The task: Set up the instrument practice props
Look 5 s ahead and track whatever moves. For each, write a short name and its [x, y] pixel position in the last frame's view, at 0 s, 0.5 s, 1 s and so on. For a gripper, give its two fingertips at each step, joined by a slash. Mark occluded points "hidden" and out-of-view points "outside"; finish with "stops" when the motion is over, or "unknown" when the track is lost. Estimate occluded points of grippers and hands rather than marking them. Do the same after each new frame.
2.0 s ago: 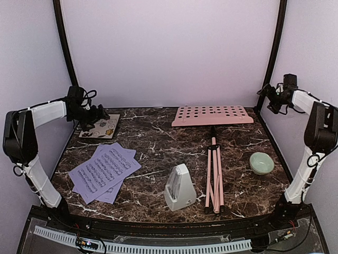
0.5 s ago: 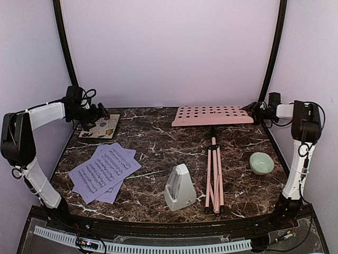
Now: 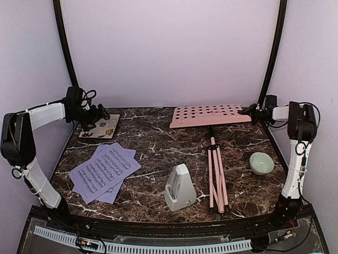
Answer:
pink music stand: [213, 142] [212, 140] [213, 134] [210, 124] [205, 111] [203, 98] [199, 89] [195, 85] [193, 84] [193, 83] [195, 82]
robot's left gripper: [96, 126]/[110, 116] [97, 125]/[110, 114] [99, 123]/[112, 113] [106, 118]/[119, 108] [119, 104]/[131, 96] [150, 101]/[160, 100] [163, 76]/[174, 91] [181, 84]/[186, 100] [180, 86]/[181, 88] [182, 85]/[182, 85] [183, 83]/[184, 84]
robot's right gripper: [238, 112]/[238, 115] [237, 107]/[237, 107] [242, 96]/[242, 96] [236, 77]/[236, 78] [231, 60]/[231, 61] [225, 48]/[225, 49] [225, 39]/[225, 40] [216, 39]/[216, 40] [212, 38]/[212, 39] [214, 24]/[218, 29] [249, 18]/[258, 31]

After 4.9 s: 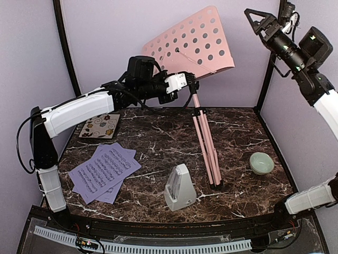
pink music stand: [194, 83] [198, 75] [200, 64] [206, 68] [205, 68] [205, 75] [206, 73] [205, 61] [201, 56] [197, 56] [196, 58]
robot's left gripper: [183, 84]/[183, 84] [186, 75]/[186, 76] [188, 66]/[189, 66] [194, 71]/[194, 71] [194, 70]/[194, 70] [188, 51]/[192, 68] [142, 38]/[157, 53] [158, 85]/[171, 95] [176, 99]/[186, 105] [181, 98]/[190, 102] [186, 100]/[190, 102]
robot's right gripper: [245, 11]/[254, 23] [235, 54]/[245, 62] [220, 76]/[225, 79] [203, 84]/[207, 85] [197, 80]/[199, 80] [196, 84]/[198, 84] [198, 79]/[201, 80] [199, 56]/[201, 57] [194, 51]/[196, 52] [188, 52]/[191, 52] [188, 54]/[191, 54]

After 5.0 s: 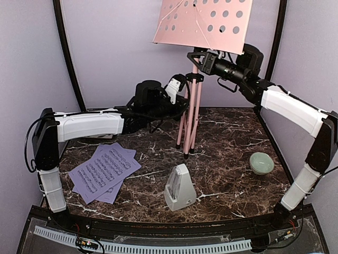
pink music stand: [196, 58] [195, 60] [191, 67] [188, 73] [189, 73] [189, 73] [189, 73] [188, 72] [183, 69] [177, 68] [181, 66]
robot's left gripper: [186, 100]/[189, 102] [179, 100]/[181, 102] [168, 101]/[175, 110] [154, 109]/[164, 121] [165, 104]/[173, 115] [169, 106]/[176, 115] [171, 110]/[175, 116] [171, 111]/[175, 116] [163, 112]/[167, 116] [157, 115]/[161, 119] [159, 115]/[162, 119]
robot's right gripper: [188, 54]/[191, 55] [188, 51]/[191, 51] [182, 63]/[185, 62] [179, 68]/[181, 66] [181, 74]/[190, 66] [200, 94]/[210, 89] [204, 117]/[212, 115] [200, 118]/[206, 117] [193, 113]/[197, 111] [184, 112]/[189, 109] [183, 109]/[189, 106]

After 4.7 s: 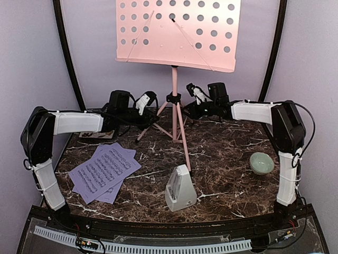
pink music stand: [175, 67] [187, 65] stops
purple sheet music page: [103, 173] [103, 173] [103, 173] [103, 173] [104, 172] [120, 171] [116, 183] [117, 183] [120, 181] [131, 176] [131, 176]
purple sheet music page: [105, 172] [105, 172] [105, 172] [105, 172] [105, 172] [121, 171] [120, 180] [120, 180] [122, 180] [129, 177] [129, 177]
robot's left gripper: [156, 116]/[160, 120] [166, 116]/[170, 120] [157, 124]/[165, 130] [118, 141]/[128, 138] [106, 170]/[116, 165] [128, 170]/[138, 166] [119, 160]/[127, 153] [91, 178]/[99, 167] [95, 186]/[104, 175] [107, 172]/[116, 162] [91, 189]/[97, 176]
robot's right gripper: [182, 111]/[187, 108] [187, 107]/[193, 104] [189, 102]/[199, 97] [198, 101]/[209, 97] [197, 107]/[208, 103] [187, 113]/[198, 107] [171, 120]/[182, 112] [145, 136]/[155, 124] [138, 149]/[146, 137] [137, 162]/[144, 151] [142, 156]/[146, 151]

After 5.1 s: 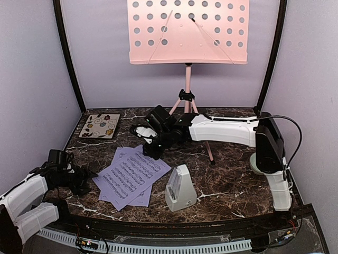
robot's left gripper: [91, 189]/[98, 176] [96, 185]/[101, 172] [99, 180]/[103, 168] [99, 174]/[102, 162] [104, 160]/[105, 151] [104, 158]/[107, 152] [108, 165]/[113, 156] [107, 171]/[113, 159] [109, 170]/[114, 159] [115, 168]/[120, 161] [123, 166]/[124, 165]
robot's right gripper: [145, 154]/[148, 151] [151, 159]/[152, 157] [153, 163]/[154, 161] [152, 163]/[153, 162] [152, 164]/[153, 162] [151, 163]/[152, 161] [152, 161]/[153, 159] [154, 162]/[155, 160] stops

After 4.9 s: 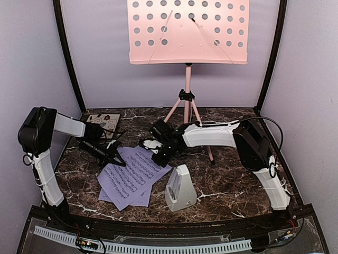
purple sheet music page: [133, 177] [125, 164] [120, 139] [130, 135] [141, 142] [143, 143] [148, 145] [154, 129] [160, 124] [166, 118] [169, 123]
robot's left gripper: [123, 168]/[125, 165] [118, 158]/[118, 158] [110, 131]/[110, 131] [120, 129]/[120, 129] [135, 139]/[135, 140] [138, 137]/[138, 138] [127, 127]/[133, 144] [120, 127]/[126, 136] [128, 118]/[128, 118] [137, 102]/[137, 102] [146, 103]/[148, 108]
robot's right gripper: [156, 162]/[157, 161] [147, 143]/[152, 137] [154, 132]/[165, 123] [159, 116]/[170, 101] [155, 129]/[163, 107] [158, 139]/[161, 130] [164, 133]/[164, 133] [177, 120]/[177, 120] [184, 127]/[187, 119] [162, 112]/[170, 97] [164, 108]/[165, 108]

